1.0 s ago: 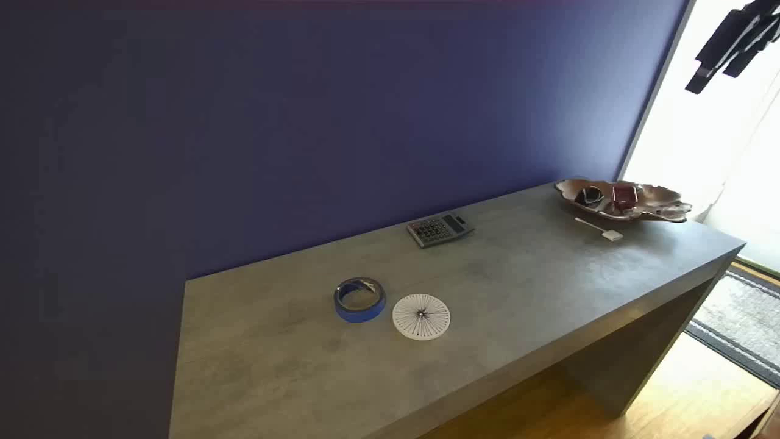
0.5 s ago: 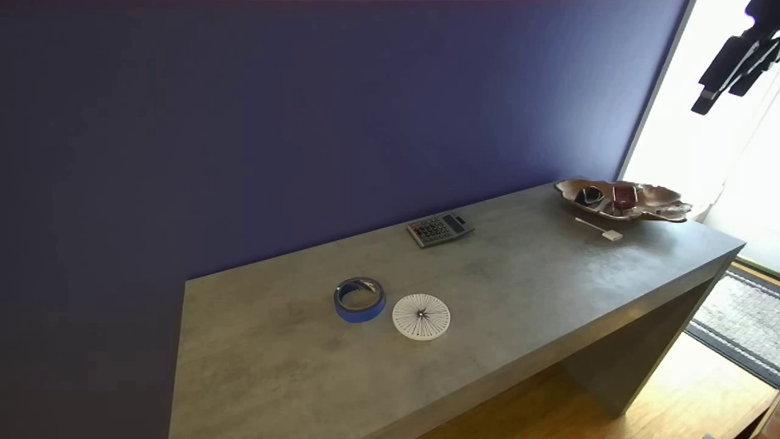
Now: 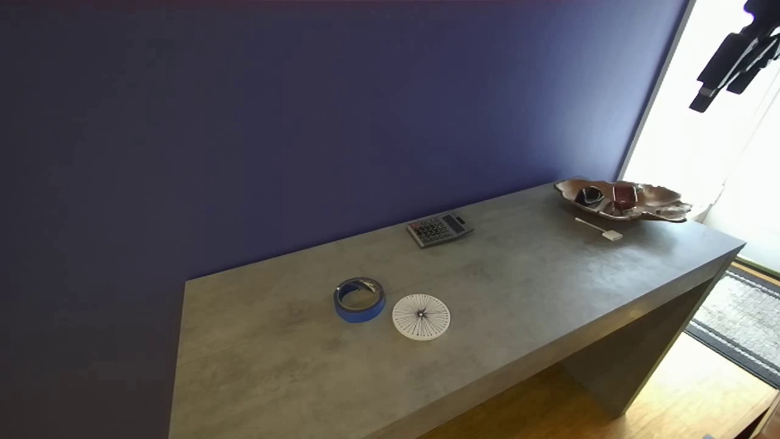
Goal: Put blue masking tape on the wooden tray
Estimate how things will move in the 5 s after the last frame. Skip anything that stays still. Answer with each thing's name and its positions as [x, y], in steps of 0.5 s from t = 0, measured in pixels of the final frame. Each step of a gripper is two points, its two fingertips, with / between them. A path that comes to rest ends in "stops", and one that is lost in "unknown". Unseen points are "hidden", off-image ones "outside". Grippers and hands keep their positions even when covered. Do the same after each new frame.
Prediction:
blue masking tape roll: [360, 299] [360, 299] [360, 299] [360, 299] [360, 299] [360, 299] [360, 299] [360, 299] [359, 300] [353, 302] [336, 240]
gripper: [729, 92]/[695, 109] [666, 160]/[650, 187] [591, 213]/[583, 242] [564, 225]/[552, 252] [481, 260]/[455, 286] [414, 271]/[379, 296] [385, 262]/[352, 284] [378, 267]/[352, 285] [380, 284]/[368, 294] [368, 291]/[364, 295] [351, 224]/[347, 227]

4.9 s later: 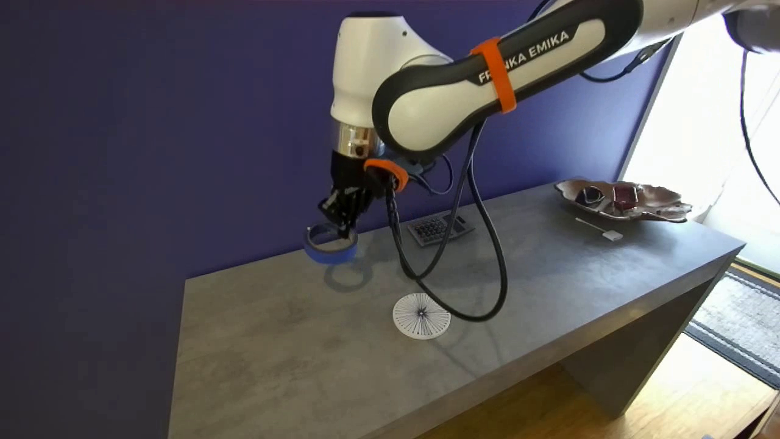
blue masking tape roll: [330, 243] [375, 221] [385, 222] [414, 208] [460, 190] [485, 184] [527, 177] [578, 175] [630, 177] [642, 183] [648, 189]
gripper: [348, 235]/[343, 237] [394, 211]/[389, 213] [408, 216]/[403, 218] [428, 207]/[423, 208] [477, 189]/[472, 190] [505, 187]/[500, 187] [539, 184]/[534, 185] [609, 170]/[604, 169] [657, 182]/[652, 181] [667, 194]/[661, 193] [668, 196]/[662, 194]

